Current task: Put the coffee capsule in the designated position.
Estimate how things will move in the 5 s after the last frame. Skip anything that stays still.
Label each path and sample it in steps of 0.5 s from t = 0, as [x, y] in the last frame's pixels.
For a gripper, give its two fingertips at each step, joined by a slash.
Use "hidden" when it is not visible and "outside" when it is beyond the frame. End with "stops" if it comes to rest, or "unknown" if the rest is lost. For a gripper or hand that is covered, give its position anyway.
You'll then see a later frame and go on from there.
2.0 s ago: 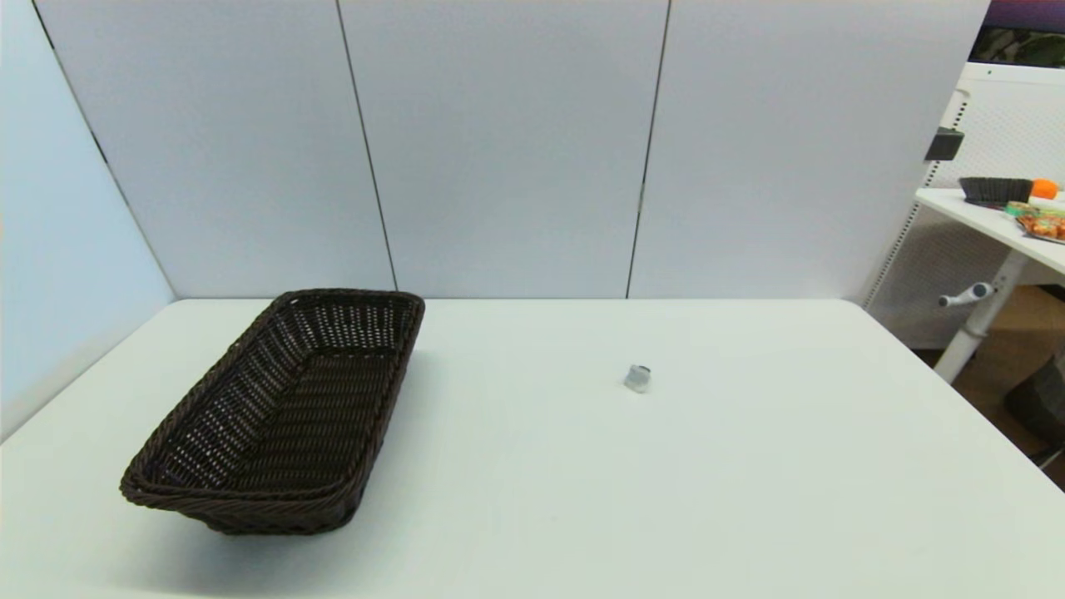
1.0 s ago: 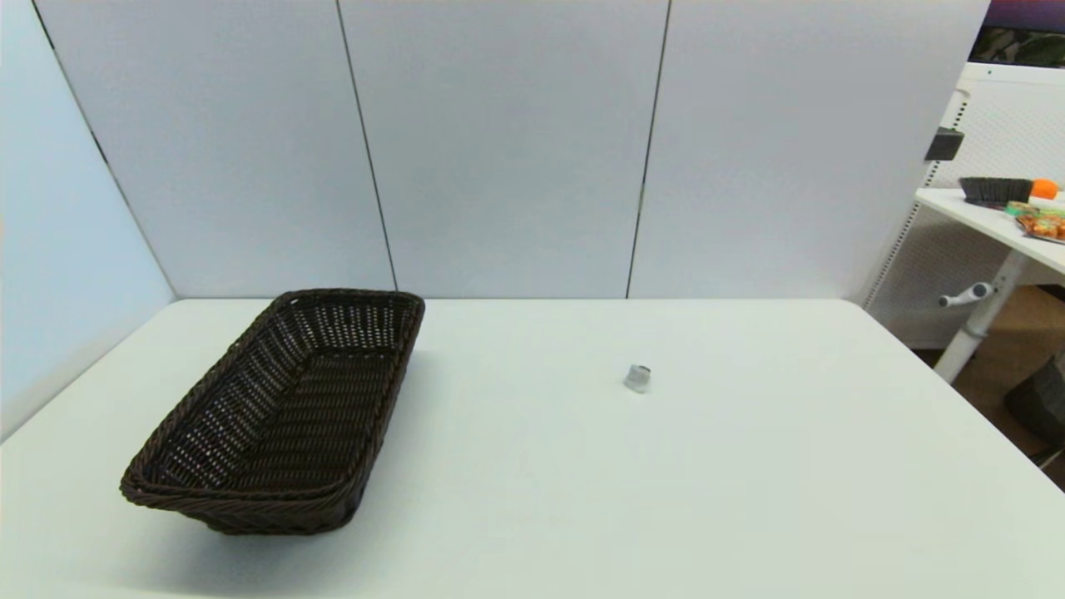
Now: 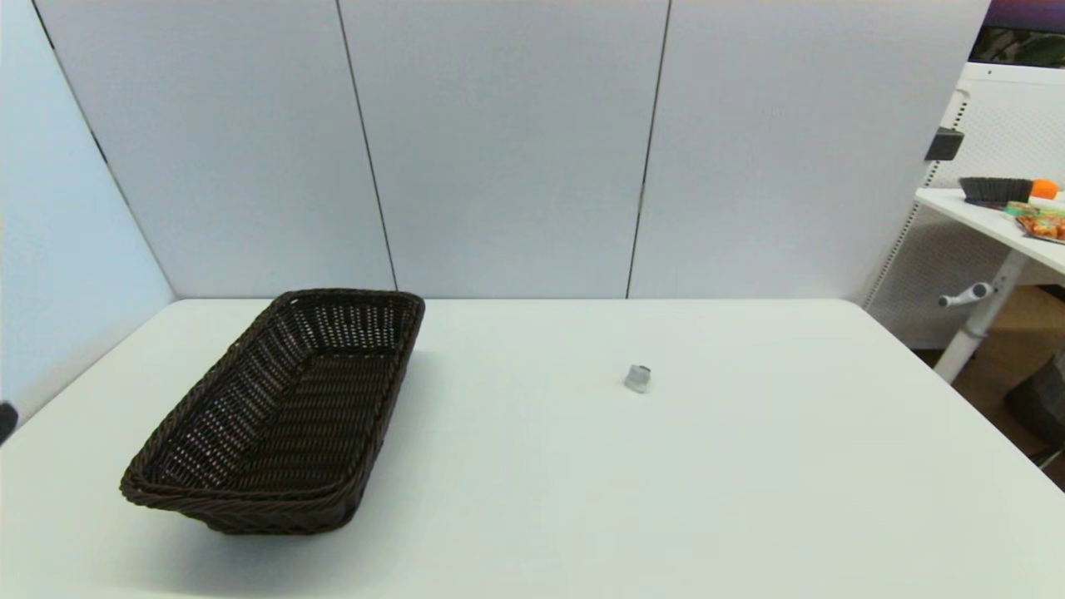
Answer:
black robot gripper: [12, 414]/[5, 409] [188, 66]/[177, 64] [399, 109]/[354, 101] [612, 180]/[531, 165] [680, 271]/[602, 247] [701, 340]/[629, 309] [691, 375]/[623, 344] [675, 386]/[609, 356] [662, 382]/[599, 354] stops

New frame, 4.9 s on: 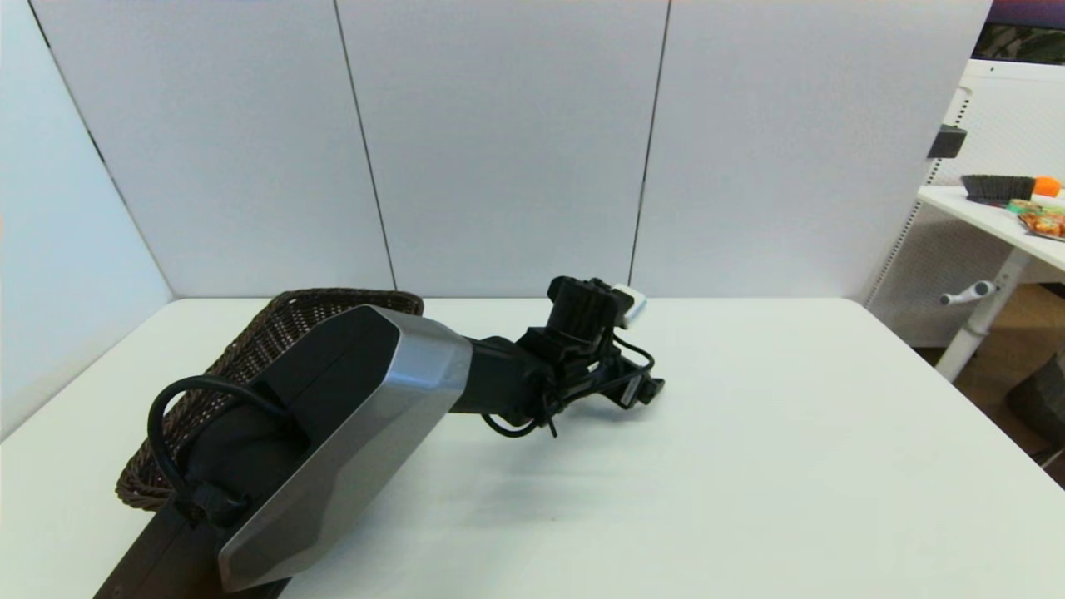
black robot gripper: [662, 384]/[601, 358] [653, 378]/[613, 363] [644, 374]/[621, 366] [636, 339]/[612, 331] [548, 212]/[522, 207] [324, 116]/[300, 116] [271, 225]/[251, 221] [218, 333]/[202, 326] [178, 395]/[159, 385] [171, 327]/[131, 320] [164, 259]/[104, 255]

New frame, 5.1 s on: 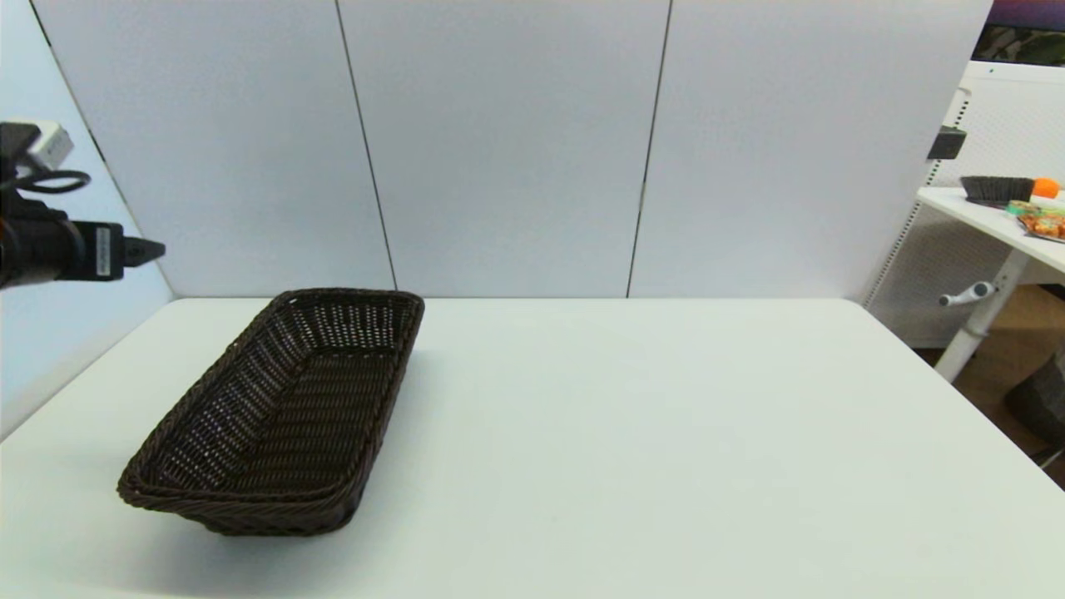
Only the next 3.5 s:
black robot gripper: [163, 250]/[100, 246] [70, 125]/[0, 133] [101, 226]/[0, 236] [96, 458]/[0, 458] outside outside outside outside

